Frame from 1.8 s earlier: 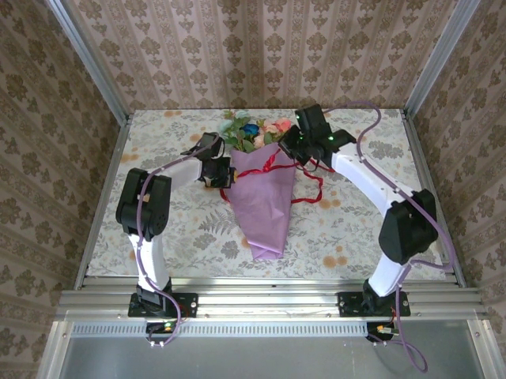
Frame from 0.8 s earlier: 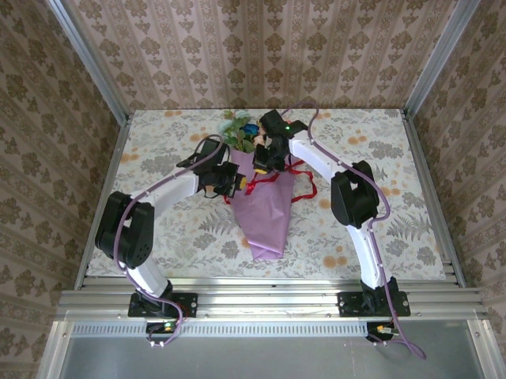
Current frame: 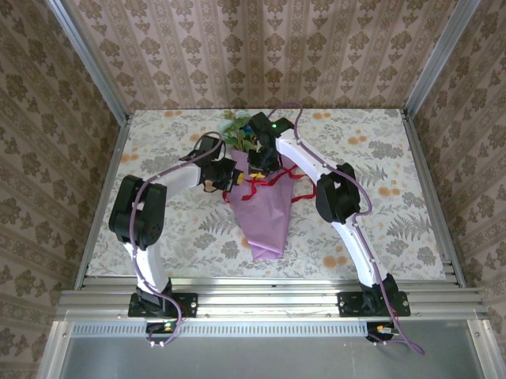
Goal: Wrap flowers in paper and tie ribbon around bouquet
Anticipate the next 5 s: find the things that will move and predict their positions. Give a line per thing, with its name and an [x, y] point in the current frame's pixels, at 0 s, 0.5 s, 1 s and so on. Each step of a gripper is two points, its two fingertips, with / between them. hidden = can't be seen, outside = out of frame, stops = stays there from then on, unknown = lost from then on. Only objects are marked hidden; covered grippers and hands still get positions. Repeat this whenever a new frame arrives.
flower bouquet in purple paper: [261, 182] [261, 182] [261, 182] [261, 182] [261, 182] [261, 182] [262, 182] [272, 181] [277, 181] stops
red ribbon: [278, 179] [278, 179] [279, 179] [279, 179] [279, 180] [279, 180] [275, 181] [263, 185] [260, 189] stops
robot's left gripper: [242, 178]/[243, 178] [243, 178]/[247, 168] [239, 190]/[247, 186] [246, 192]/[251, 192] [245, 192]/[245, 192] [241, 192]/[241, 192] [223, 184]/[223, 184] [181, 194]/[181, 194] [189, 206]/[198, 194] [234, 199]/[236, 186] [238, 192]/[238, 192]
robot's right gripper: [254, 175]/[257, 176] [258, 163]/[269, 166] [302, 161]/[311, 166] [304, 158]/[312, 164] [301, 158]/[308, 165] [295, 163]/[301, 170] [299, 165]/[299, 165] [314, 157]/[315, 157] [313, 162]/[313, 162] [313, 162]/[313, 163] [311, 167]/[315, 171]

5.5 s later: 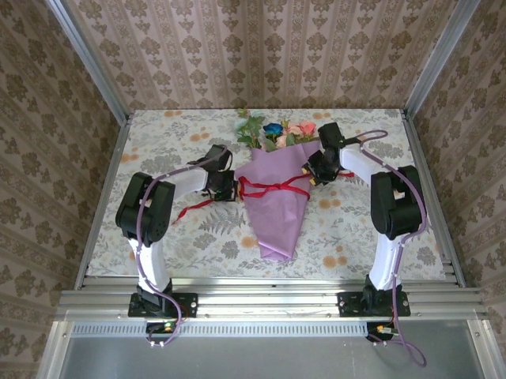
red ribbon: [264, 192] [264, 192] [264, 192] [265, 192] [271, 193] [273, 193] stops
robot's left gripper: [237, 192]/[237, 192] [237, 192]/[237, 192] [235, 190]/[235, 190] [222, 184]/[222, 184] [219, 185]/[219, 185] [224, 195]/[225, 186] [246, 200]/[248, 188] [250, 195]/[251, 190] stops
robot's right gripper: [306, 172]/[311, 179] [296, 173]/[300, 181] [298, 177]/[299, 178] [330, 174]/[330, 174] [354, 187]/[354, 188] [357, 192]/[357, 193] [356, 195]/[356, 195] [355, 196]/[355, 196] [348, 193]/[353, 203] [313, 191]/[315, 202] [312, 190]/[312, 198]

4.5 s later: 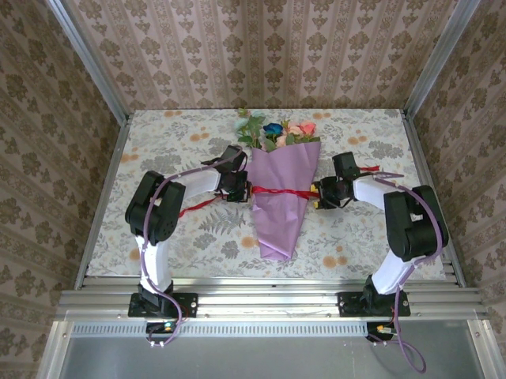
flower bouquet in purple paper: [279, 183] [279, 183] [278, 182] [277, 180] [277, 176] [274, 173] stops
red ribbon: [276, 193] [276, 193] [272, 193] [269, 194] [265, 195] stops
robot's left gripper: [250, 193]/[250, 193] [250, 193]/[250, 193] [247, 193]/[247, 193] [224, 188]/[224, 188] [208, 191]/[208, 191] [192, 192]/[192, 191] [192, 193]/[190, 187] [229, 195]/[230, 180] [251, 196]/[252, 186] [255, 190]/[255, 190] [257, 190]/[257, 190]
robot's right gripper: [313, 191]/[315, 202] [312, 190]/[312, 198] [314, 192]/[314, 192] [339, 184]/[339, 184] [361, 188]/[361, 188] [370, 191]/[370, 191] [370, 194]/[370, 194] [371, 195]/[371, 196] [371, 195]/[371, 196] [365, 189]/[367, 203] [299, 191]/[302, 207]

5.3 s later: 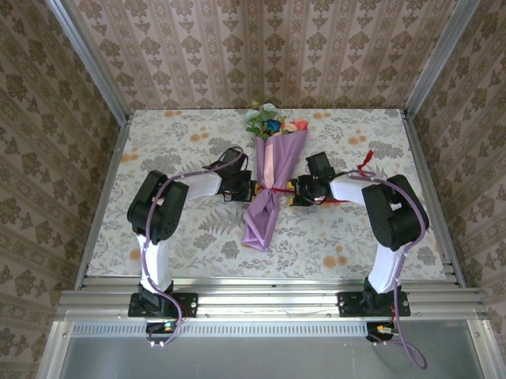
flower bouquet in purple paper: [274, 173] [273, 172] [267, 167] [261, 168] [262, 172] [267, 175] [270, 175] [271, 174] [272, 175] stops
robot's left gripper: [257, 190]/[257, 190] [255, 186]/[255, 186] [246, 177]/[246, 177] [250, 168]/[250, 167] [258, 180]/[258, 180] [267, 181]/[267, 181] [270, 181]/[270, 181] [257, 175]/[257, 175] [262, 173]/[262, 173] [267, 171]/[267, 170] [266, 169]/[266, 168]
robot's right gripper: [289, 189]/[289, 199] [295, 187]/[295, 188] [296, 189]/[297, 189] [304, 197]/[305, 197] [305, 195]/[313, 204] [288, 188]/[289, 199] [287, 194]/[287, 199] [291, 185]/[292, 186] [293, 202]/[293, 202] stops

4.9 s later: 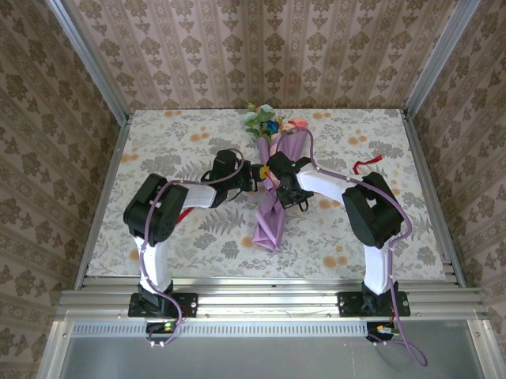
red ribbon: [271, 193] [272, 193] [271, 194] [270, 196] [270, 197] [270, 197] [270, 197] [274, 195] [279, 193] [281, 191] [276, 188]
robot's left gripper: [266, 169]/[266, 168] [266, 170]/[266, 170] [266, 170]/[266, 170] [255, 185]/[255, 170] [228, 192]/[231, 177] [233, 189]/[237, 177] [241, 189]/[241, 188] [259, 171]/[259, 171] [269, 167]/[269, 167] [278, 166]/[278, 165] [286, 172]/[286, 172]
robot's right gripper: [296, 200]/[297, 200] [298, 203]/[298, 203] [296, 204]/[297, 204] [300, 210]/[310, 210] [311, 195]/[322, 200] [312, 193]/[323, 198] [318, 195]/[329, 200] [360, 166]/[369, 173] [356, 160]/[365, 166] [359, 163]/[360, 164] [331, 126]/[332, 126]

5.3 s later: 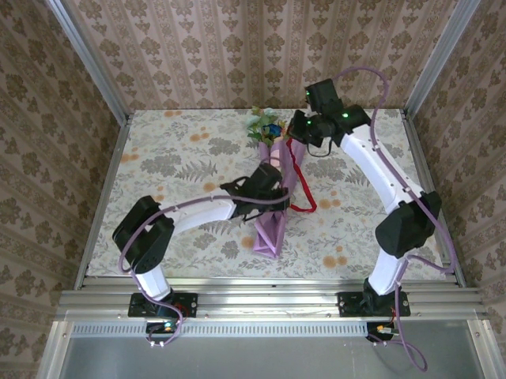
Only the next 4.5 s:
red ribbon: [270, 187] [265, 184] [262, 188] [260, 195] [258, 201] [254, 201] stops
robot's left gripper: [287, 200]/[287, 200] [289, 206]/[289, 206] [290, 202]/[290, 202] [286, 201]/[286, 201] [273, 178]/[273, 178] [268, 181]/[268, 181] [263, 176]/[263, 176] [263, 174]/[263, 174] stops
robot's right gripper: [291, 132]/[292, 133] [257, 135]/[258, 135] [213, 190]/[214, 190] [216, 155]/[229, 153] [290, 152]/[302, 155] [239, 205]/[252, 203] [231, 213]/[244, 213] [239, 215]/[241, 216] [238, 209]/[239, 209] [242, 190]/[242, 190]

